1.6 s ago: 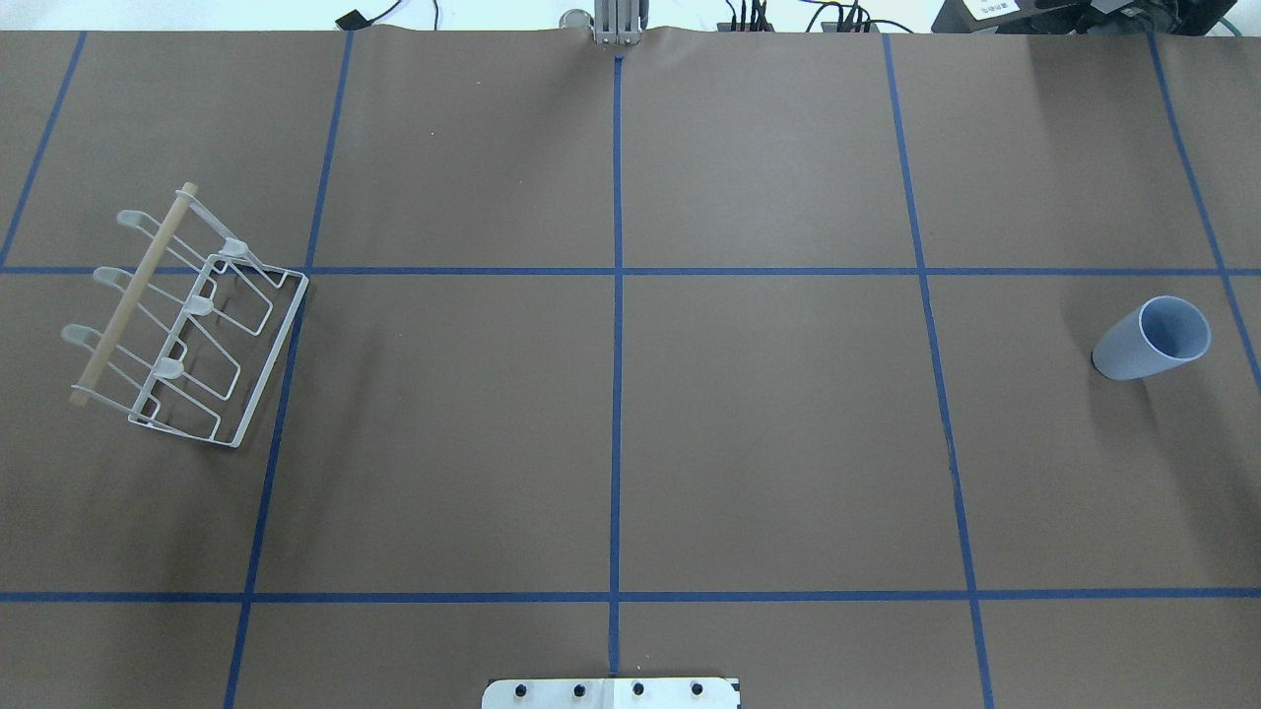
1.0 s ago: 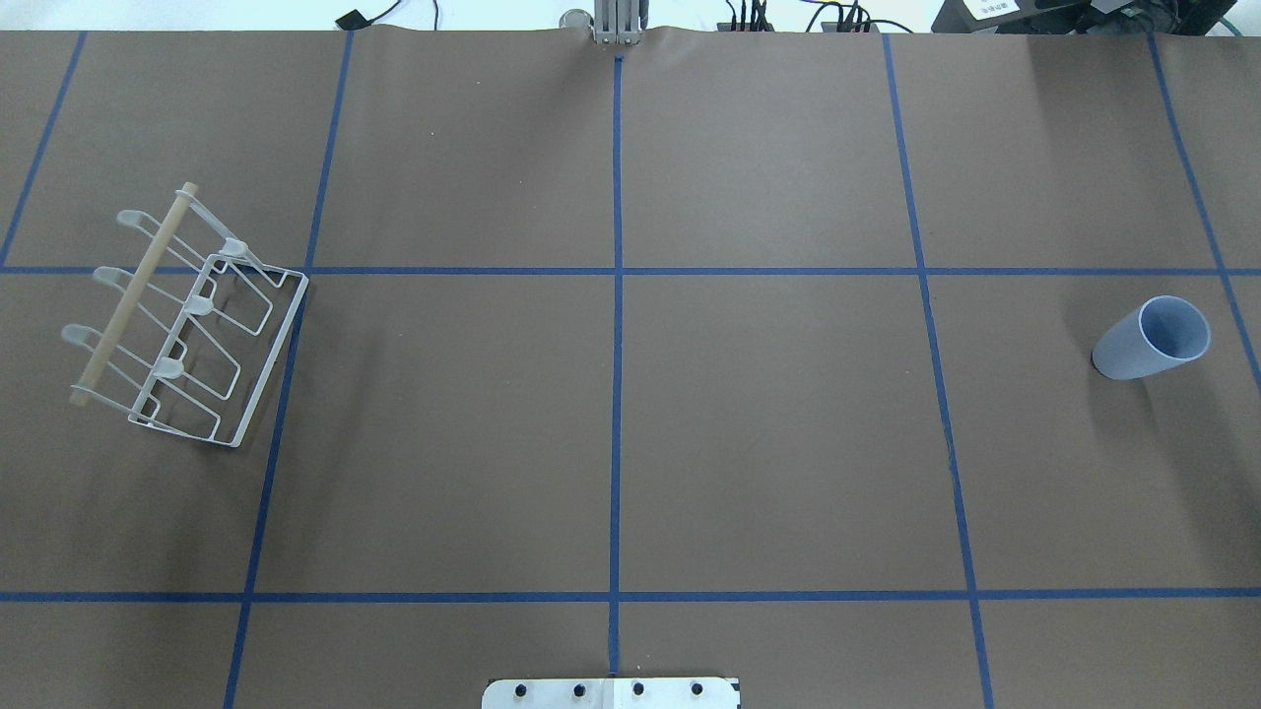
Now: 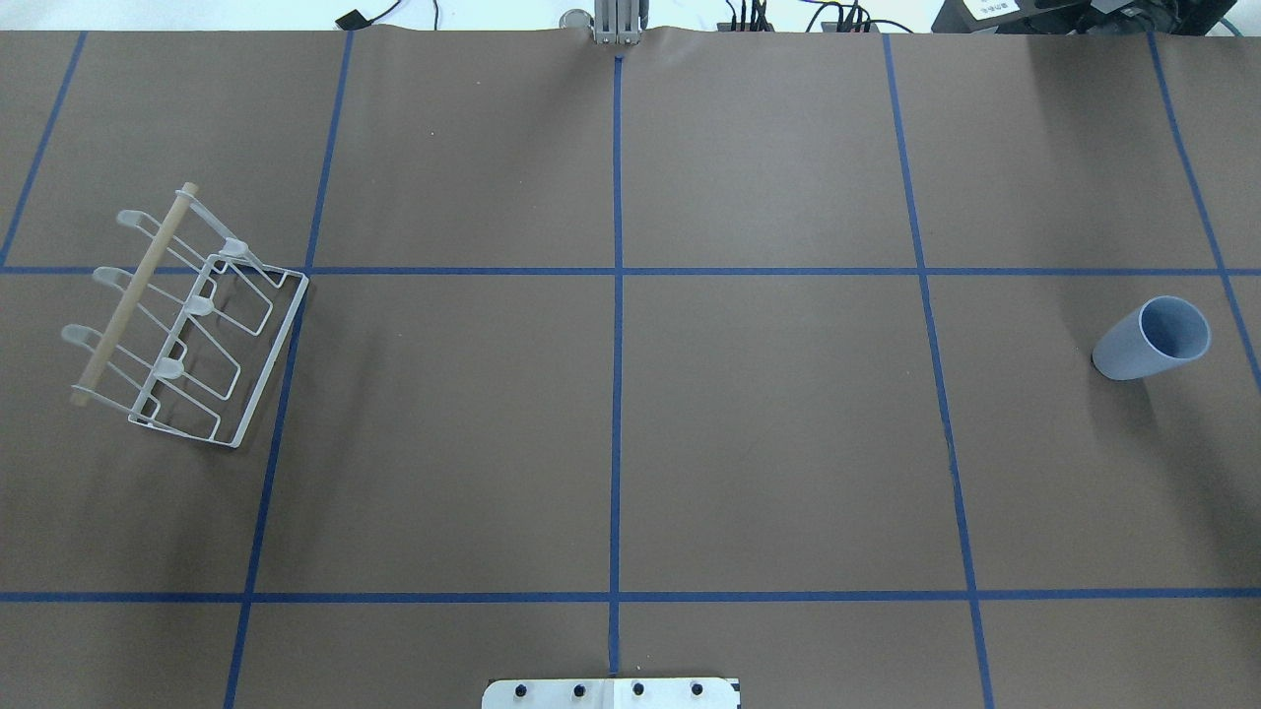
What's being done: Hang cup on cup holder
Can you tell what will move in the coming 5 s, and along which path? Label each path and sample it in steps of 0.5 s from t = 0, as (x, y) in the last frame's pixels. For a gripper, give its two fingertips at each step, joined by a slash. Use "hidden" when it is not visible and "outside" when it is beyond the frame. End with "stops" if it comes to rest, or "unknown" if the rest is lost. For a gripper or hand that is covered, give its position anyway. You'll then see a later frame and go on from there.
light blue cup: (1151, 339) (1151, 339) (1151, 339) (1151, 339) (1151, 339) (1150, 339) (1145, 339) (1099, 296) (962, 227) (802, 185) (709, 205)
robot's left gripper: outside outside outside outside outside outside outside outside outside outside (67, 185)/(97, 136)
robot's right gripper: outside (1242, 231)/outside (1170, 244)/(1246, 234) (1171, 277)/(1243, 264) (1180, 318)/(1248, 302) (1177, 342)/(1237, 327) (1174, 341)/(1194, 337) (1149, 311)/(1152, 310) (1004, 211)/(1007, 211) (842, 198)/(845, 199) (740, 229)/(743, 231)

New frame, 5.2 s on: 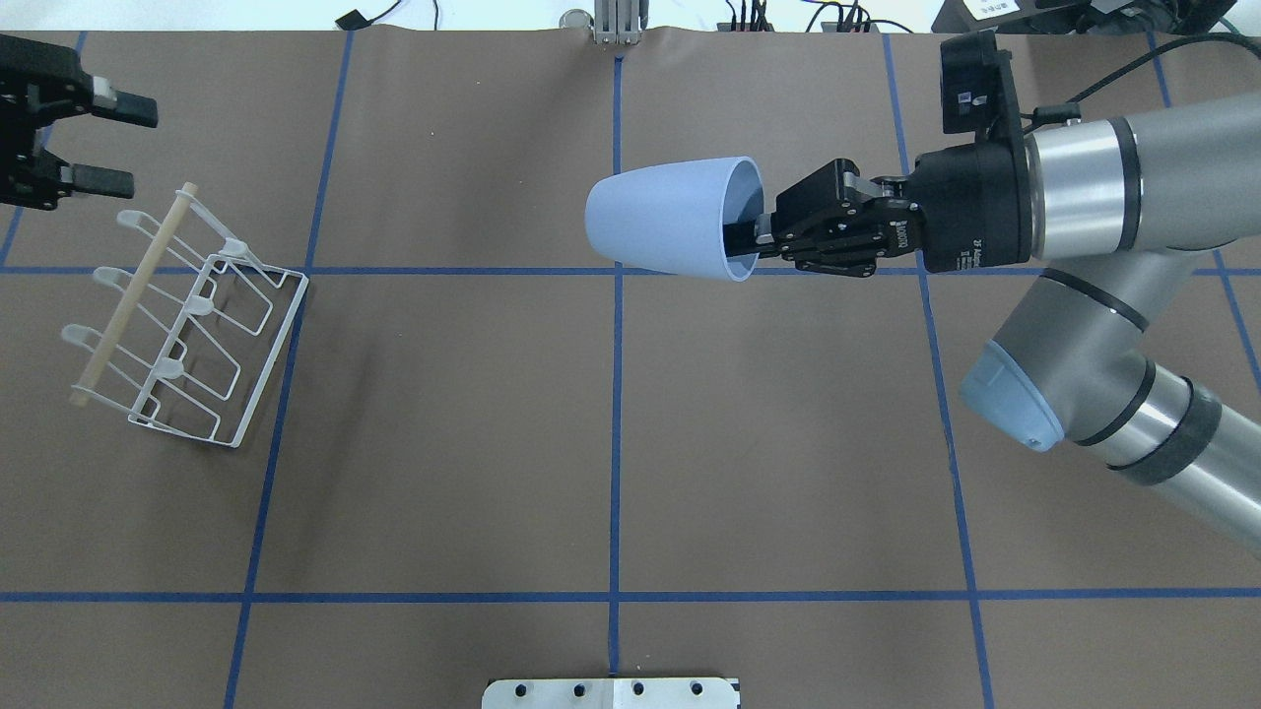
light blue cup: (676, 217) (663, 250) (655, 273) (655, 277) (650, 284) (646, 292) (648, 299) (650, 301) (638, 306) (566, 252) (439, 203)
robot's left gripper: (136, 182)/(159, 119) (357, 214)/(371, 124) (479, 245)/(476, 132) (523, 273)/(520, 158) (556, 307)/(559, 194) (576, 328)/(583, 217) (591, 321)/(598, 233) (593, 321)/(600, 239) (583, 325)/(590, 243) (520, 266)/(534, 188) (391, 200)/(422, 143)
robot's right gripper: (719, 246)/(721, 248) (687, 285)/(688, 287) (691, 303)/(691, 305) (688, 306)/(688, 308) (683, 315)/(682, 317) (679, 322)/(679, 324) (681, 325)/(681, 328) (691, 297)/(684, 322) (751, 280)/(736, 323) (849, 203)/(840, 242) (943, 113)/(972, 127)

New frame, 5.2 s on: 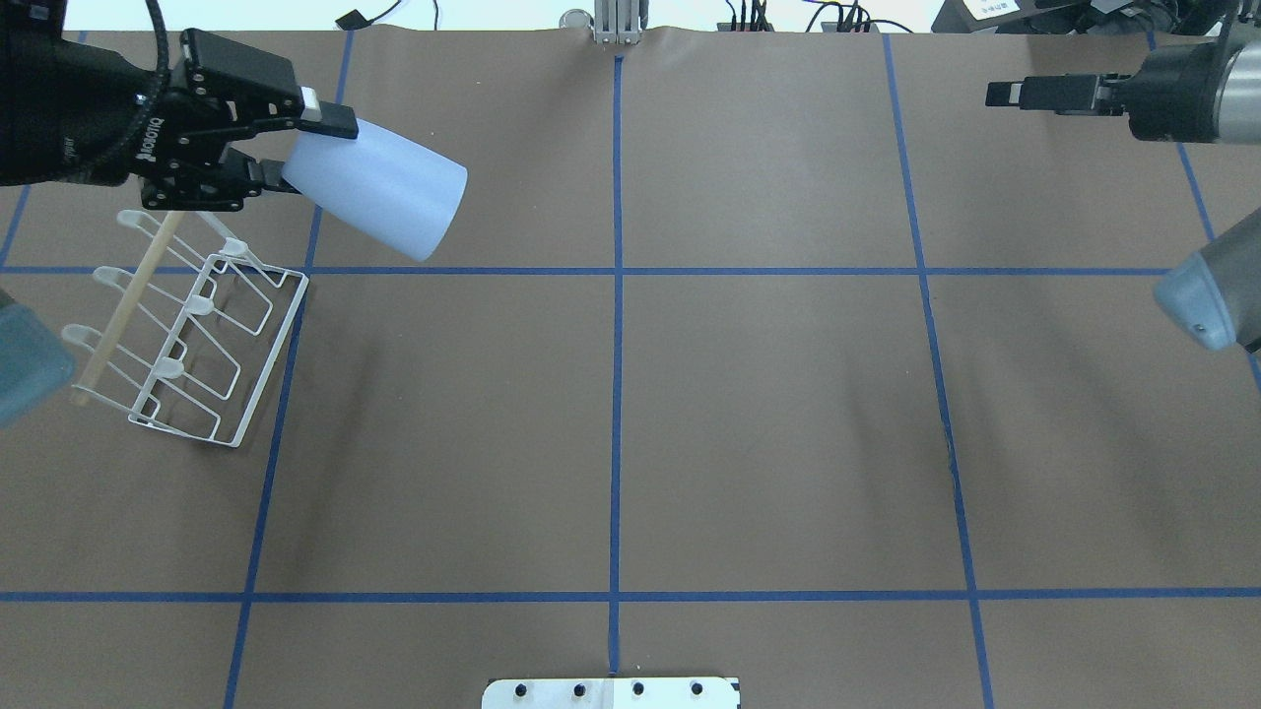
light blue cup: (378, 187) (314, 190) (250, 192) (186, 195) (212, 199) (223, 210) (226, 232) (234, 262) (262, 274) stops
robot's left gripper: (329, 180)/(361, 129) (236, 145)/(280, 112) (121, 127)/(185, 121) (119, 144)/(191, 149) (157, 150)/(227, 157) (176, 165)/(243, 173) (175, 183)/(241, 190) (183, 218)/(249, 225) (164, 217)/(253, 228) outside/(78, 179) outside
robot's right gripper: (982, 97)/(1028, 99) (1109, 98)/(1177, 71) (1201, 151)/outside (1259, 195)/outside outside (1255, 206)/outside (1255, 205)/outside (1256, 206)/outside (1254, 203)/outside outside outside

